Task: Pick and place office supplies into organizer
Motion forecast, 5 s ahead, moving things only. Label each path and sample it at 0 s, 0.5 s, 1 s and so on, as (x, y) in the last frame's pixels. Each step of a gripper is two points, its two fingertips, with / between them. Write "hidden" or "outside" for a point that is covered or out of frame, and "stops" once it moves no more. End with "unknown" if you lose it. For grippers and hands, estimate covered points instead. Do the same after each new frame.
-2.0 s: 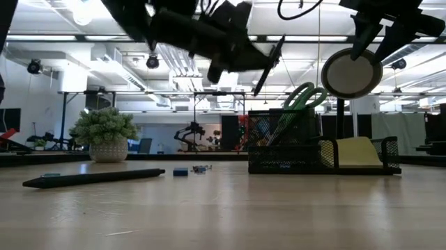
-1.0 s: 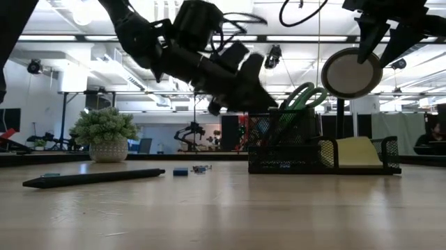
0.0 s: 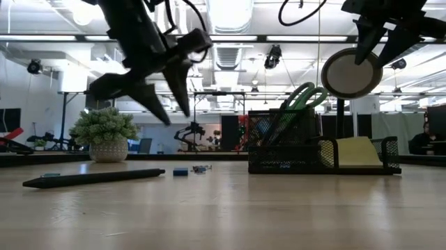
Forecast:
robot's left gripper: (171, 122)/(187, 114) (165, 161)/(183, 157) (170, 164)/(188, 160) (174, 176)/(192, 172) (174, 176)/(182, 175) (227, 101)/(232, 98) (205, 112)/(210, 111) (167, 139)/(187, 136) (167, 169)/(186, 169) (179, 173)/(190, 173) (183, 168)/(199, 167)
robot's right gripper: (358, 65)/(375, 68) (360, 66)/(377, 69) (361, 67)/(377, 70) (362, 68)/(378, 70) (363, 70)/(379, 72) (364, 72)/(380, 74) stops

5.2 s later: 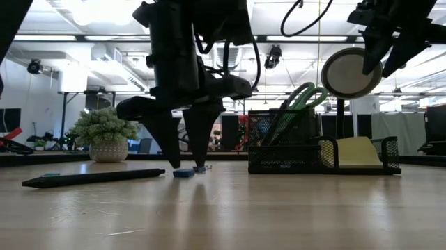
blue eraser: (183, 173) (183, 173) (180, 173) (197, 159) (230, 139) (264, 120) (275, 143) (273, 157) (268, 162) stops
robot's left gripper: (179, 167)/(199, 165) (177, 170)/(197, 169) (173, 175)/(189, 175) (190, 168)/(196, 168) (258, 113)/(262, 112) (266, 117)/(266, 117) (277, 137)/(278, 137) (271, 138)/(274, 140) (201, 118)/(210, 114) (199, 151)/(206, 151) (212, 159)/(217, 159)

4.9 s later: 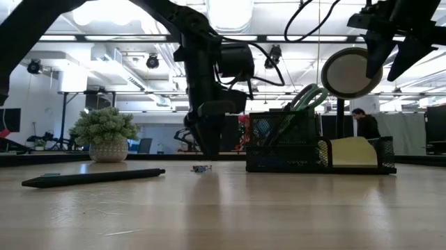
small pale binder clip: (208, 167) (208, 167) (208, 167) (208, 167) (208, 167) (208, 167) (207, 163) (230, 134) (274, 96) (306, 72) (321, 82)
robot's left gripper: (209, 159)/(215, 160) (212, 159)/(215, 160) (204, 168)/(207, 169) (207, 167)/(210, 169) (208, 168)/(210, 169) (209, 169)/(209, 169) (206, 167)/(206, 168) (226, 141)/(227, 141) (287, 84)/(289, 82) (309, 65)/(312, 62) (315, 75)/(319, 72)
robot's right gripper: (370, 78)/(389, 81) (369, 78)/(389, 81) (370, 78)/(389, 81) (370, 78)/(389, 81) (370, 79)/(390, 81) (370, 79)/(390, 81) (371, 79)/(390, 81) (373, 80)/(393, 81) (380, 81)/(398, 82) stops

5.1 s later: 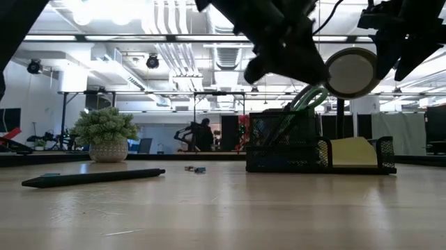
small pale binder clip: (323, 83) (300, 141) (292, 155) (287, 164) stops
pink binder clip: (190, 168) (190, 168) (190, 168) (190, 168) (190, 168) (190, 168) (189, 168) (189, 168) (189, 168) (200, 161) (252, 125)
robot's left gripper: (320, 79)/(324, 77) (292, 127)/(295, 126) (284, 129)/(293, 128) (224, 132)/(236, 133) (176, 145)/(182, 146) (191, 154)/(197, 154) (182, 169)/(188, 170) (187, 169)/(193, 170) (187, 170)/(190, 170) (189, 169)/(191, 169) (263, 115)/(266, 113)

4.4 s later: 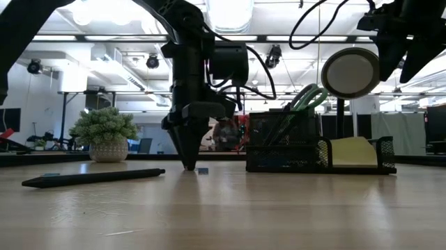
pink binder clip: (190, 168) (241, 132) (269, 125) (264, 153) (265, 165) stops
robot's left gripper: (189, 170)/(190, 170) (244, 128)/(246, 127) (264, 127)/(267, 125) (261, 144)/(270, 140) (203, 122)/(220, 118) (194, 139)/(209, 138) (195, 153)/(211, 151) (198, 167)/(215, 164) (193, 173)/(210, 170) (195, 173)/(205, 172) (201, 171)/(209, 170)

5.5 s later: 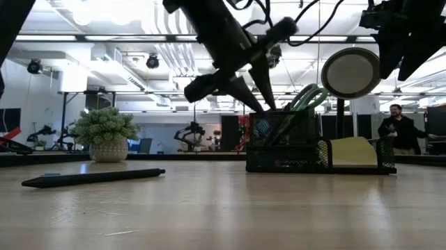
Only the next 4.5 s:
blue binder clip: (268, 114) (269, 139) (269, 152) (270, 157) (271, 162) stops
teal binder clip: (51, 176) (51, 176) (51, 176) (51, 176) (51, 176) (51, 176) (51, 176) (48, 176) (41, 177) (157, 123)
robot's left gripper: (266, 113)/(273, 110) (266, 147)/(272, 144) (264, 147)/(281, 139) (127, 100)/(132, 98) (73, 130)/(101, 124) (28, 166)/(62, 164) (31, 171)/(63, 169) (36, 180)/(57, 178) (39, 184)/(50, 183) (122, 143)/(130, 141)

